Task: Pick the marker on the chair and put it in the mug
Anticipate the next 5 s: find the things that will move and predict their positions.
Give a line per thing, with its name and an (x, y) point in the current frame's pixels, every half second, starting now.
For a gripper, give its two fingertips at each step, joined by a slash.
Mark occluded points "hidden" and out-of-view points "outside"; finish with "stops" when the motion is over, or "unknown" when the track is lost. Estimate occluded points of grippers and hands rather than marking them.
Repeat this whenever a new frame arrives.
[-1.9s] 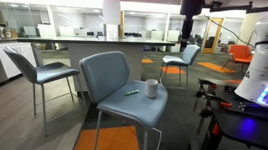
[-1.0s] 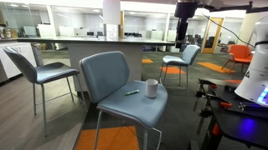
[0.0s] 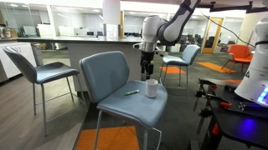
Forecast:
green marker: (132, 93) (132, 93) (132, 93) (132, 93) (132, 92) (129, 89) (130, 82) (141, 77) (146, 76) (147, 77) (147, 80)
gripper: (142, 73)/(147, 79) (133, 82)/(138, 88) (130, 87)/(135, 92) (128, 91)/(132, 95) (128, 93)/(129, 95) (125, 90)/(126, 91) (125, 82)/(126, 83) (137, 76)/(137, 77) (144, 73)/(145, 74) (146, 74)/(146, 75) (142, 77)/(143, 78)

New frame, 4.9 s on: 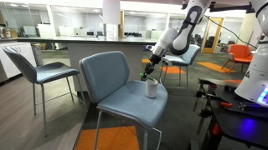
green marker: (147, 78) (147, 86) (147, 96) (149, 102) (149, 101) (149, 101) (149, 102) (149, 102) stops
gripper: (143, 76)/(144, 77) (141, 77)/(141, 78) (142, 72)/(144, 76) (146, 71)/(148, 75) (150, 75)/(150, 80) (152, 88)/(149, 94) (147, 95)/(142, 100) (145, 99)/(141, 103) (144, 99)/(140, 103) (144, 97)/(139, 103) (143, 101)/(140, 104)

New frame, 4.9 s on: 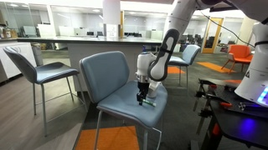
green marker: (148, 102) (143, 98) (138, 94) (140, 87) (143, 80) (145, 75) (145, 75) (145, 75) (147, 79) (148, 81) (149, 82)
gripper: (144, 100)/(141, 104) (141, 102)/(140, 103) (133, 92)/(132, 94) (135, 79)/(134, 80) (134, 67)/(133, 68) (142, 74)/(142, 74) (142, 73)/(142, 74) (139, 73)/(139, 73) (142, 78)/(142, 79) (142, 79)/(143, 80) (144, 79)/(144, 80)

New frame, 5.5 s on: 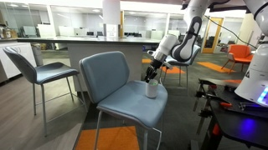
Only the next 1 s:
gripper: (145, 80)/(147, 82) (147, 73)/(148, 77) (154, 68)/(152, 72)

